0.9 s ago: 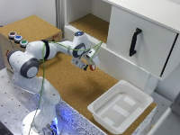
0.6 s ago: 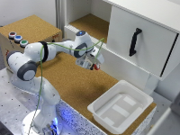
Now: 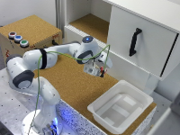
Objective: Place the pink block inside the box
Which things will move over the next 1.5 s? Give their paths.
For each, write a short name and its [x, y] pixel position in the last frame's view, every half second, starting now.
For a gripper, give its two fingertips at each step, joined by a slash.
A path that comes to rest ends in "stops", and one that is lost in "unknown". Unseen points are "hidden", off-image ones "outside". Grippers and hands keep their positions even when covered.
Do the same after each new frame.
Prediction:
pink block: [105, 70] [115, 83] hidden hidden
gripper: [104, 68]/[101, 67] [113, 80]/[109, 79] [125, 91]/[121, 90] [128, 98]/[124, 96]

